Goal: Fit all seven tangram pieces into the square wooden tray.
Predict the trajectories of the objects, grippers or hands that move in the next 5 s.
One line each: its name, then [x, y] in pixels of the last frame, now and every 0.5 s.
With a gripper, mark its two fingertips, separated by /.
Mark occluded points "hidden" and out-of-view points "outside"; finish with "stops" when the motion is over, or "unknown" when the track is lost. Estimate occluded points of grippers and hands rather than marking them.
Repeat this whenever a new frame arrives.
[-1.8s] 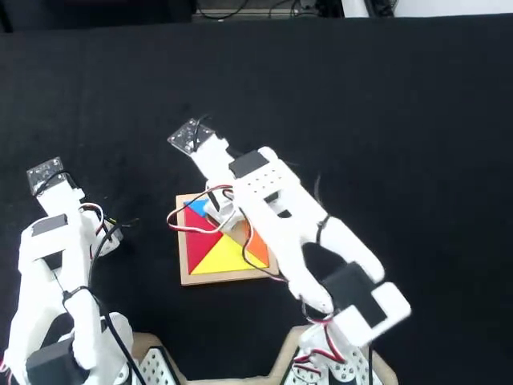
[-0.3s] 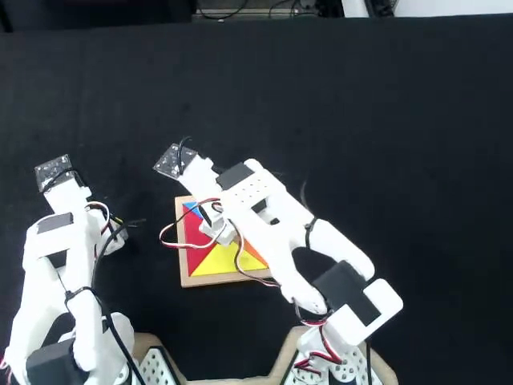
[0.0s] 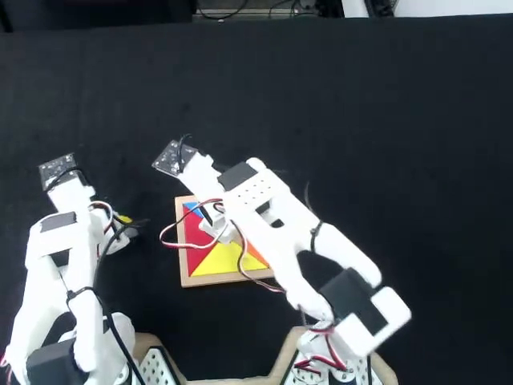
left gripper: [132, 221]/[127, 225] [212, 203]/[207, 204] [235, 224]/[230, 222] [232, 216]/[228, 213] [205, 217]/[200, 216] [178, 218]/[172, 218] [174, 217]/[168, 217] [184, 210]/[178, 210] [183, 206]/[177, 206] [156, 179]/[150, 180] [79, 101]/[71, 103]
right gripper: [218, 221]/[224, 217] [329, 156]/[336, 156] [348, 175]/[354, 176] [353, 173]/[359, 174] [336, 178]/[342, 178] [319, 183]/[325, 182] [296, 195]/[303, 193] [289, 202]/[296, 200] [282, 208]/[289, 205] [303, 187]/[310, 185] [353, 99]/[362, 98]

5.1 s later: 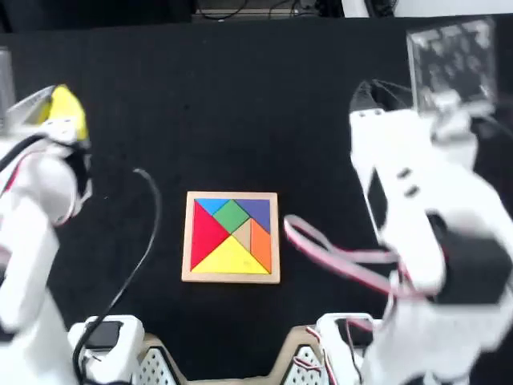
left gripper: [64, 85]/[55, 87] [79, 120]/[71, 122] [94, 154]/[87, 156] [106, 184]/[100, 186] [112, 208]/[106, 209] [115, 244]/[109, 245] [115, 261]/[110, 262] stops
right gripper: [363, 82]/[373, 81] [349, 113]/[358, 112] [336, 144]/[344, 143] [323, 174]/[331, 174] [319, 210]/[326, 208] [330, 243]/[337, 243] [335, 256]/[341, 257] [329, 258]/[335, 259] stops

